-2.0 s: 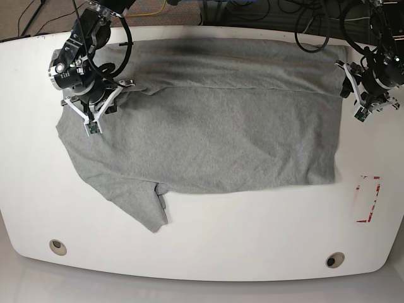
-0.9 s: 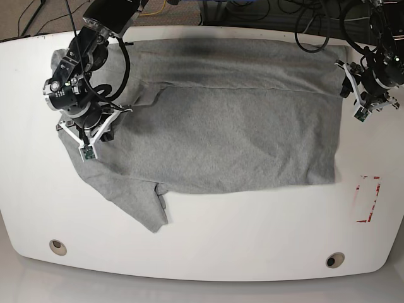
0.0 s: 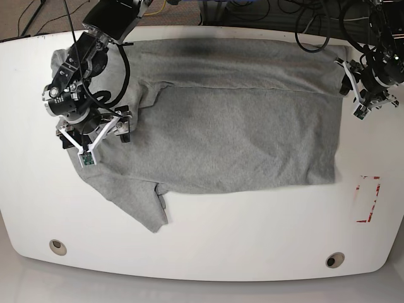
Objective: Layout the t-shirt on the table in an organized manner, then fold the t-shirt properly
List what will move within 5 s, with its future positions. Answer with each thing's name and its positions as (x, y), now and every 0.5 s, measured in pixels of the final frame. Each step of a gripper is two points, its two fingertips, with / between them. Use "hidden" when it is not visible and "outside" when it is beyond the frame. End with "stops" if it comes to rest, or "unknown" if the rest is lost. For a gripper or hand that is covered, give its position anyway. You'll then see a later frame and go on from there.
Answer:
robot's left gripper: (352, 105)/(341, 97) (358, 122)/(347, 116) (371, 150)/(359, 146) (377, 156)/(364, 153) (386, 148)/(373, 145) (385, 149)/(373, 146) (384, 149)/(372, 146) (385, 149)/(370, 146) (376, 163)/(359, 167) (353, 173)/(338, 177) (336, 179)/(321, 184)
robot's right gripper: (124, 143)/(92, 148) (109, 131)/(81, 137) (108, 158)/(84, 161) (101, 188)/(81, 187) (88, 193)/(70, 188) (97, 183)/(80, 178) (109, 185)/(93, 180) (101, 180)/(99, 180) stops

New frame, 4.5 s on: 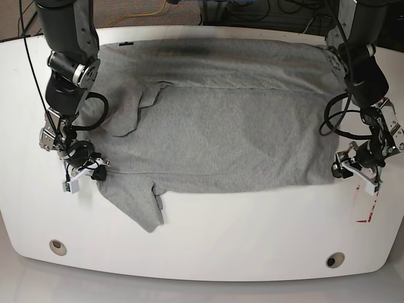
grey t-shirt: (199, 119) (199, 119) (199, 119) (199, 118) (199, 117) (199, 115) (199, 108) (199, 97) (199, 90) stops
robot's left gripper: (353, 173)/(338, 177) (336, 179)/(321, 184) (321, 183)/(310, 187) (317, 182)/(316, 183) (323, 183)/(322, 183) (330, 181)/(329, 180) (337, 173)/(337, 172) (338, 149)/(337, 149) (339, 132)/(338, 131) (346, 132)/(332, 128) (353, 143)/(338, 138)
robot's right gripper: (102, 180)/(100, 179) (102, 179)/(100, 179) (102, 179)/(100, 179) (99, 181)/(98, 180) (89, 188)/(88, 188) (78, 181)/(77, 181) (71, 163)/(69, 163) (75, 138)/(74, 138) (84, 123)/(69, 126) (83, 134)/(61, 138) (90, 150)/(66, 153)

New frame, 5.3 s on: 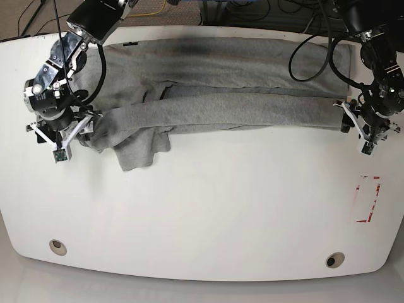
robot's right gripper: (85, 139)/(62, 142) (85, 154)/(62, 156) (108, 176)/(85, 179) (104, 146)/(90, 149) (91, 118)/(77, 119) (75, 127)/(60, 128) (98, 157)/(77, 159) (125, 161)/(100, 161) (132, 162)/(109, 160) (148, 163)/(124, 164) (143, 160)/(139, 161)

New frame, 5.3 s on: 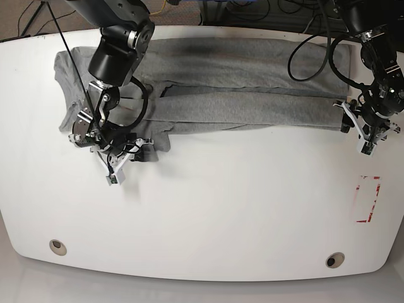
grey t-shirt: (199, 88) (199, 88) (200, 87) (201, 86) (201, 86) (201, 86) (201, 86) (201, 86) (201, 86) (200, 93) (199, 107)
robot's left gripper: (358, 140)/(343, 135) (357, 140)/(342, 134) (356, 137)/(341, 131) (356, 137)/(341, 131) (356, 137)/(341, 131) (356, 137)/(342, 131) (356, 137)/(342, 131) (357, 140)/(342, 134) (345, 112)/(330, 105) (332, 90)/(318, 83) (330, 114)/(316, 108)
robot's right gripper: (139, 159)/(138, 159) (135, 153)/(134, 154) (148, 134)/(147, 135) (146, 109)/(145, 109) (155, 91)/(155, 92) (155, 80)/(154, 81) (153, 66)/(142, 76) (141, 73)/(127, 84) (133, 88)/(118, 95) (124, 93)/(106, 100) (118, 117)/(101, 121)

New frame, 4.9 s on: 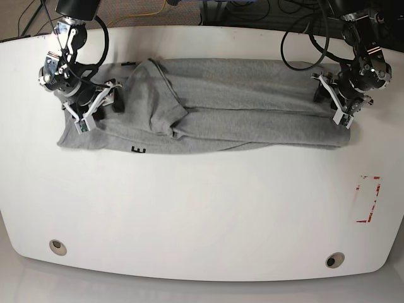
grey t-shirt: (199, 105) (196, 118) stops
robot's left gripper: (332, 110)/(318, 105) (326, 123)/(313, 117) (351, 153)/(335, 147) (356, 159)/(338, 157) (341, 163)/(324, 163) (332, 160)/(319, 160) (334, 163)/(330, 163) (342, 158)/(332, 158) (342, 159)/(331, 158) (341, 159)/(331, 158) (325, 157)/(324, 157)
robot's right gripper: (118, 113)/(101, 117) (114, 126)/(98, 129) stops

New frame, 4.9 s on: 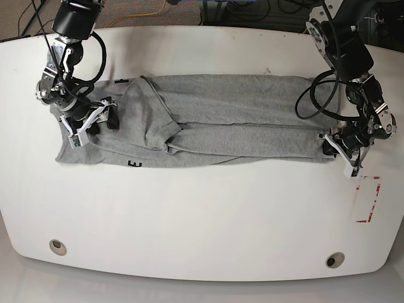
robot's left gripper: (327, 156)/(325, 156) (333, 157)/(331, 156) (339, 149)/(337, 149) (337, 135)/(336, 135) (337, 122)/(336, 122) (343, 116)/(335, 113) (351, 122)/(334, 115) (352, 132)/(334, 125) (349, 129)/(332, 122) stops
robot's right gripper: (115, 127)/(99, 129) (115, 126)/(99, 129) (115, 127)/(99, 129) (115, 126)/(99, 129) (115, 126)/(99, 129) (115, 126)/(99, 129) (115, 125)/(98, 128) (106, 130)/(83, 137) (143, 132)/(108, 145) (118, 118)/(85, 130) (152, 125)/(119, 141)

